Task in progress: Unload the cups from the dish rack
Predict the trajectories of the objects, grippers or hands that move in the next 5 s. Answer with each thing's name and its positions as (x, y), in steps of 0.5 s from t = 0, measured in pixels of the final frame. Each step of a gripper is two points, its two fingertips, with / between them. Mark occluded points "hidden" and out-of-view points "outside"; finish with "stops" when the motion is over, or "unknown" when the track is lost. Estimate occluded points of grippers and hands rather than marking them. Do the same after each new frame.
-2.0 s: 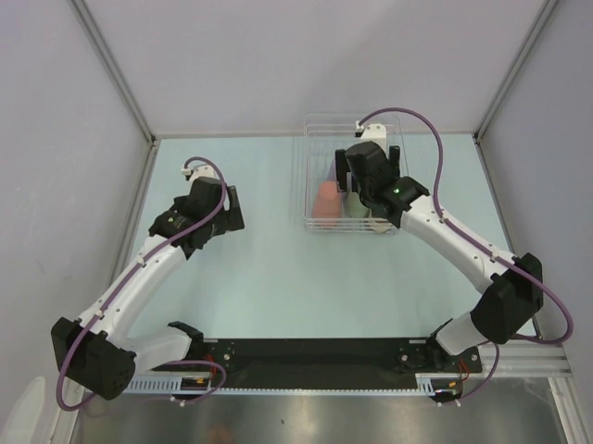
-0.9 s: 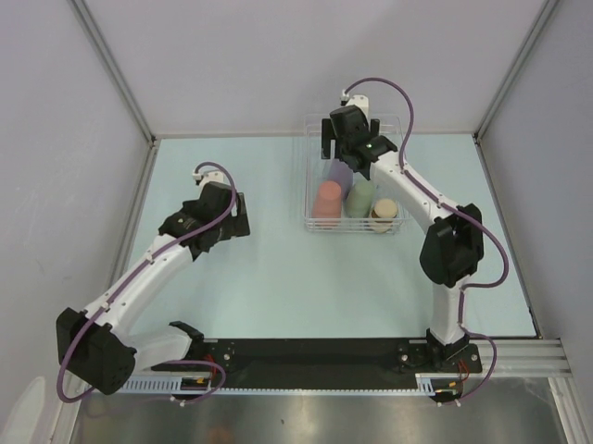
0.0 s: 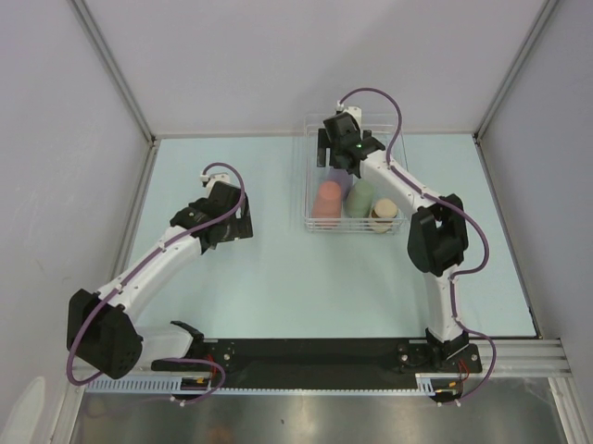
purple cup: (340, 176) (340, 176) (341, 173) (340, 162) (331, 157) (318, 173) (314, 180) (306, 182) (296, 182) (285, 182) (238, 136)
robot's left gripper: (210, 234)/(243, 230) (210, 234)/(243, 230) (211, 235)/(243, 230) (213, 229)/(245, 224) (226, 208)/(257, 198) (255, 197)/(272, 184) (266, 191)/(276, 181) (266, 188)/(276, 179) (276, 187)/(279, 184) (278, 184)/(279, 184) (243, 128)/(243, 128)
robot's right gripper: (327, 160)/(357, 161) (332, 165)/(354, 166) (332, 164)/(354, 165) (335, 141)/(359, 142) (341, 128)/(361, 134) (329, 160)/(338, 167) (324, 165)/(331, 170) (311, 174)/(318, 180) (298, 172)/(305, 178) (297, 172)/(304, 180) (333, 139)/(351, 154)

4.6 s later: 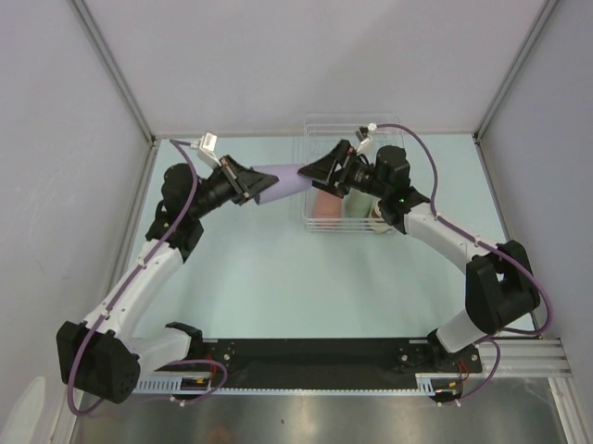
purple cup: (283, 182) (232, 141) (218, 170) (212, 189) (212, 189) (212, 189) (212, 189) hidden hidden hidden hidden
salmon pink cup: (327, 203) (327, 203) (327, 203) (327, 203) (327, 203) (327, 203) (327, 203) (327, 203) (326, 203) (324, 194) (323, 176)
robot's left gripper: (276, 178)/(276, 177) (232, 128)/(232, 127) (217, 166)/(218, 166) (225, 186)/(225, 186) (221, 188)/(232, 185) (209, 166)/(229, 161) (216, 159)/(249, 151) (213, 193)/(248, 187) (214, 198)/(249, 192) (217, 201)/(251, 196) (221, 198)/(253, 191)
robot's right gripper: (301, 170)/(312, 180) (325, 143)/(348, 155) (344, 156)/(377, 164) (344, 166)/(377, 172) (344, 169)/(376, 175) (343, 169)/(375, 175) (329, 194)/(362, 193) (320, 194)/(352, 192) (315, 196)/(346, 193) (317, 194)/(338, 191) (317, 170)/(339, 168)

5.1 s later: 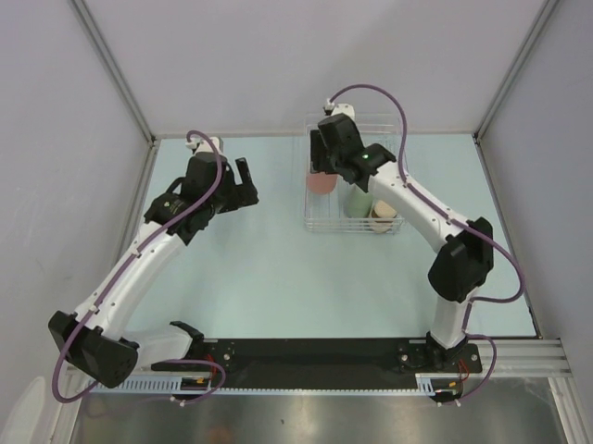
salmon pink cup: (322, 174) (337, 167) (318, 173) (301, 182) (281, 165) (251, 124) (205, 155) (195, 162) (200, 164) (207, 173) (209, 182)
robot's left gripper: (224, 198)/(255, 190) (254, 185)/(274, 173) (281, 179)/(283, 168) (283, 177)/(283, 169) (284, 173)/(284, 173) (253, 122)/(254, 122) (212, 145)/(213, 144) (205, 152)/(206, 152) (210, 153)/(211, 153) (218, 161)/(219, 161) (209, 162)/(227, 158)
robot's right gripper: (317, 162)/(340, 161) (343, 157)/(360, 164) (332, 162)/(338, 171) (319, 165)/(322, 173) (306, 173)/(309, 180) (333, 122)/(354, 135) (339, 157)/(368, 167) (339, 165)/(368, 175) (339, 170)/(368, 179) stops

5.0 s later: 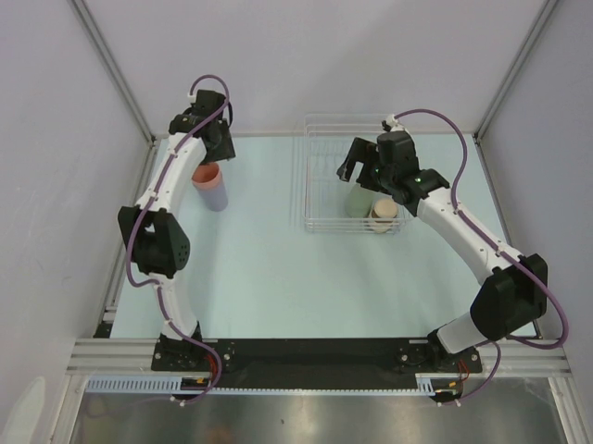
pale green cup: (359, 199) (359, 199) (359, 199) (359, 199) (356, 198) (353, 183) (347, 165) (323, 172) (310, 170) (295, 171) (271, 155)
robot's left gripper: (209, 162)/(227, 158) (221, 147)/(245, 140) (255, 186)/(278, 183) (255, 184)/(278, 181) (256, 186)/(278, 183) (255, 185)/(279, 181) (263, 179)/(281, 168) (286, 165)/(287, 155) (288, 166)/(288, 157) (292, 166)/(292, 166) (280, 138)/(280, 138)
robot's right gripper: (340, 172)/(369, 180) (356, 178)/(389, 182) (349, 184)/(380, 187) (349, 189)/(374, 190) (351, 188)/(370, 189) (348, 165)/(368, 167) (351, 153)/(365, 161) (337, 157)/(339, 166) (321, 157)/(322, 165) (307, 158)/(308, 165) (328, 145)/(339, 161)

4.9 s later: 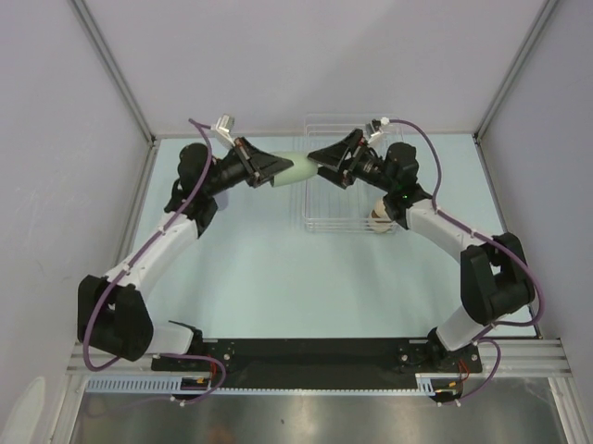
pale green cup: (294, 168) (218, 125) (203, 160) (204, 165) (208, 174) (210, 179) hidden hidden (210, 179) stops
robot's left gripper: (291, 161)/(291, 161) (233, 120)/(233, 120) (215, 156)/(215, 156) (214, 158)/(215, 158) (208, 156)/(225, 153) (210, 147)/(231, 141) (281, 171)/(299, 171) (278, 188)/(295, 188) (282, 194)/(299, 195) (281, 201)/(298, 202) (282, 203)/(299, 203)
robot's right gripper: (311, 154)/(317, 168) (342, 139)/(366, 154) (346, 168)/(374, 179) (344, 173)/(373, 184) (343, 176)/(372, 187) (353, 174)/(383, 182) (367, 174)/(399, 179) (367, 174)/(397, 179) (372, 176)/(403, 182) (373, 178)/(402, 184) (378, 178)/(399, 183)

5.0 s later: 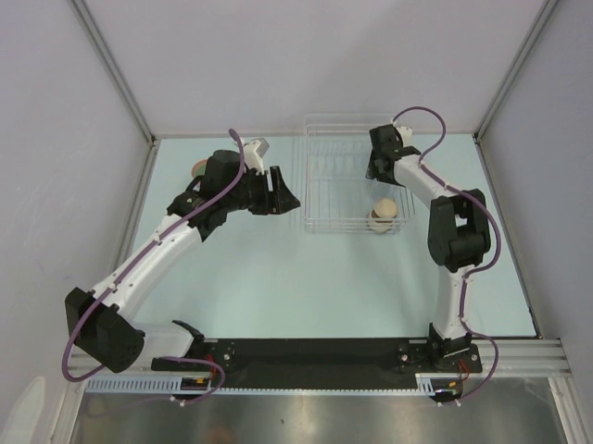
clear glass cup: (384, 183) (373, 164) (359, 167) (339, 176) (317, 183) (317, 183) (315, 183) (294, 160) (260, 165) (248, 179) (250, 186)
robot's left gripper: (282, 203)/(299, 203) (281, 198)/(302, 197) (295, 173)/(307, 168) (310, 174)/(310, 169) (312, 176)/(312, 173) (313, 177)/(313, 177) (317, 179)/(317, 178) (312, 174)/(312, 174) (272, 162)/(273, 162) (261, 171)/(263, 171) (260, 184)/(261, 184)
robot's right gripper: (378, 177)/(399, 182) (368, 151)/(387, 160) (351, 165)/(357, 175) (335, 162)/(335, 171) (314, 176)/(315, 184) (313, 177)/(315, 183) (321, 178)/(323, 184) (341, 164)/(345, 175) (345, 156)/(367, 165) (345, 170)/(368, 178) (346, 172)/(369, 180)

